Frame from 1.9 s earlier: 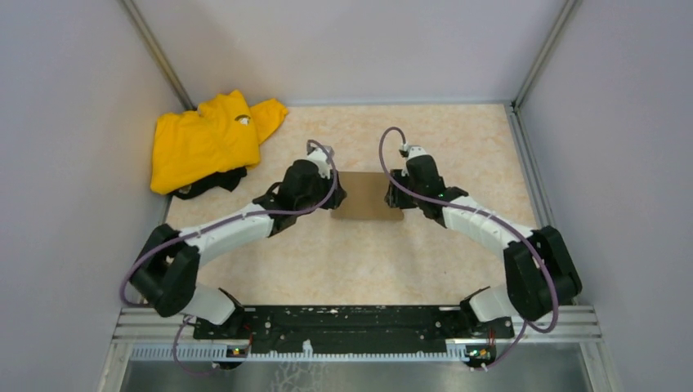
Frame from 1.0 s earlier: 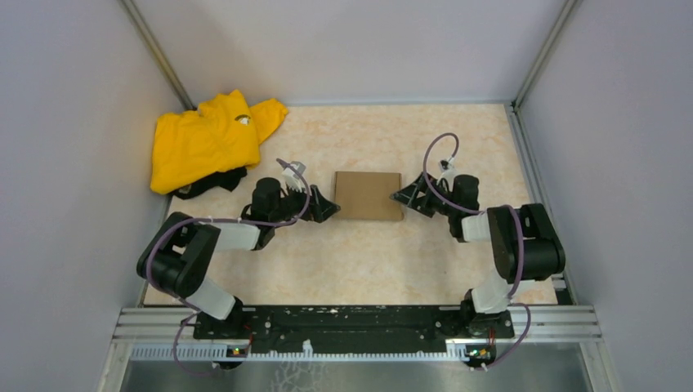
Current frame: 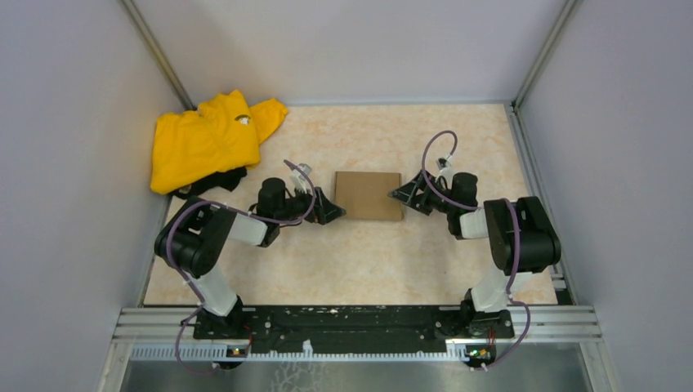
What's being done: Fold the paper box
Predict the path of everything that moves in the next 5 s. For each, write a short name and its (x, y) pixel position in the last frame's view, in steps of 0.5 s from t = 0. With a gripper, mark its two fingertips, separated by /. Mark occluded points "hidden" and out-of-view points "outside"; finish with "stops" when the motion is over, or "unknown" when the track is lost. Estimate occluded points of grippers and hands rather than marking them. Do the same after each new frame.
robot's left gripper: (330, 206)/(345, 211) (332, 204)/(346, 209) (332, 205)/(345, 209) (332, 199)/(346, 208) (329, 205)/(345, 213) (330, 202)/(347, 209) (328, 201)/(346, 208) (326, 202)/(345, 209) (315, 197)/(335, 202) (313, 226)/(330, 231) (326, 230)/(343, 231)
robot's right gripper: (389, 193)/(403, 200) (387, 194)/(400, 201) (386, 193)/(400, 199) (386, 188)/(403, 192) (387, 195)/(404, 198) (387, 197)/(404, 201) (385, 202)/(403, 206) (385, 202)/(403, 206) (395, 207)/(416, 209) (400, 220)/(422, 219) (399, 196)/(423, 198)

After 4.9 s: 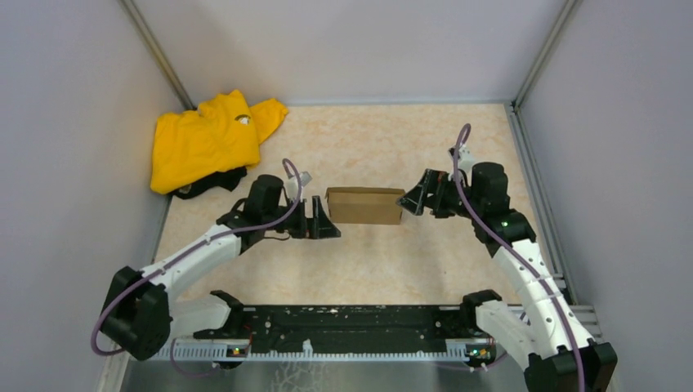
robot's left gripper: (323, 233)/(340, 234) (333, 220)/(349, 221) (315, 210)/(333, 215) (309, 205)/(328, 214) (301, 193)/(323, 204) (303, 167)/(330, 178) (318, 175)/(337, 185) (311, 189)/(326, 195) (314, 191)/(327, 197) (318, 191)/(328, 196) (322, 188)/(328, 191)
robot's right gripper: (398, 200)/(422, 201) (405, 195)/(431, 197) (405, 205)/(430, 204) (421, 186)/(451, 187) (425, 183)/(457, 181) (403, 167)/(436, 162) (411, 173)/(421, 171) (406, 193)/(411, 192) stops

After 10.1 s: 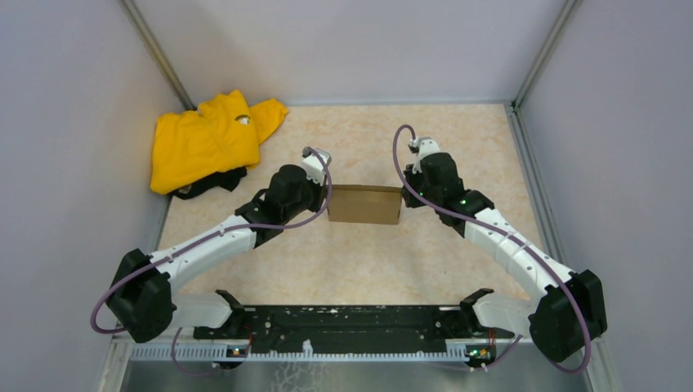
robot's left gripper: (327, 189)/(328, 190) (327, 190)/(328, 191) (327, 193)/(328, 194) (328, 193)/(329, 194) (323, 194)/(333, 199) (319, 195)/(333, 203) (326, 189)/(327, 189) (340, 177)/(340, 177) (348, 192)/(348, 192) (350, 188)/(350, 188) (350, 186)/(350, 186)

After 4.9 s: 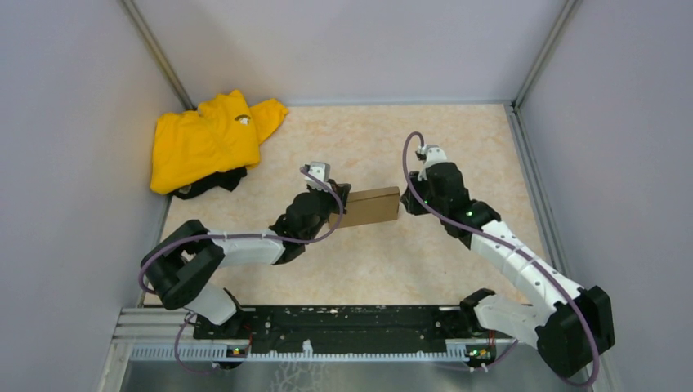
brown cardboard box: (364, 207) (364, 207) (363, 208) (364, 209) (361, 224) (361, 224) (361, 224) (359, 210) (357, 199) (351, 197) (349, 196)
robot's left gripper: (350, 186)/(350, 186) (350, 186)/(350, 186) (351, 186)/(351, 186) (351, 190)/(351, 190) (345, 220)/(345, 220) (316, 220)/(332, 222) (306, 243)/(323, 245) (319, 243)/(336, 246) (314, 217)/(333, 218) (288, 205)/(316, 207) (255, 220)/(284, 216)
robot's right gripper: (402, 197)/(405, 197) (393, 177)/(396, 176) (393, 194)/(394, 193) (394, 196)/(395, 196) (400, 229)/(401, 228) (401, 233)/(407, 233) (396, 236)/(411, 235) (389, 242)/(402, 240) (372, 214)/(387, 212) (395, 201)/(427, 196) (440, 207)/(471, 214)

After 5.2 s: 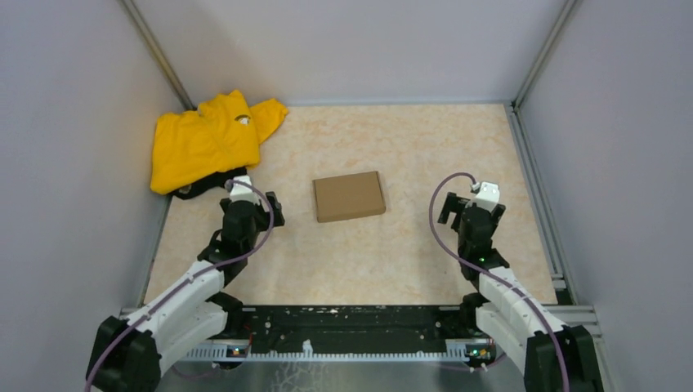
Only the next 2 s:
robot's left gripper: (249, 208)/(278, 204) (235, 198)/(263, 194) (237, 194)/(263, 193) (241, 187)/(267, 190) (242, 187)/(268, 190)
robot's right gripper: (450, 204)/(482, 212) (456, 194)/(488, 202) (450, 193)/(483, 197) (448, 193)/(480, 196) (444, 193)/(477, 194)

